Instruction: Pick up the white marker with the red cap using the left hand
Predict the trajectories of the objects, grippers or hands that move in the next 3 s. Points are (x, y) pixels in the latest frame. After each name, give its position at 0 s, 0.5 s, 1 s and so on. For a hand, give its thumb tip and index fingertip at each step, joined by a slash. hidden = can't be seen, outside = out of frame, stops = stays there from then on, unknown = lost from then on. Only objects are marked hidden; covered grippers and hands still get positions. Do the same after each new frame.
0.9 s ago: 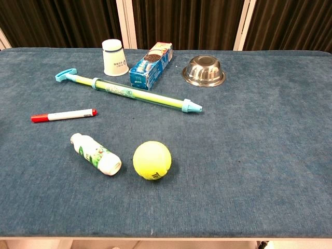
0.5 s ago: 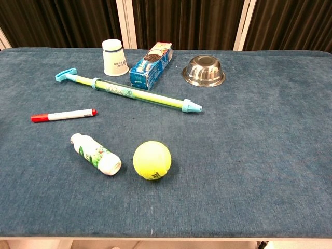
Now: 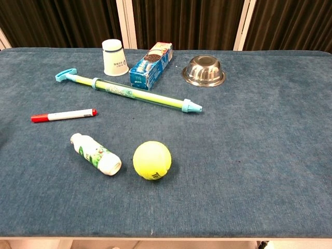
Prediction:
white marker with red cap: (64, 115) (64, 115) (64, 115) (64, 115) (63, 111) (53, 81) (39, 39)
left robot hand: outside (21, 110)/(41, 82) (58, 112)/(69, 95) (57, 119)/(66, 105) (57, 115)/(63, 106) (46, 85)/(52, 77) (29, 45)/(36, 33)

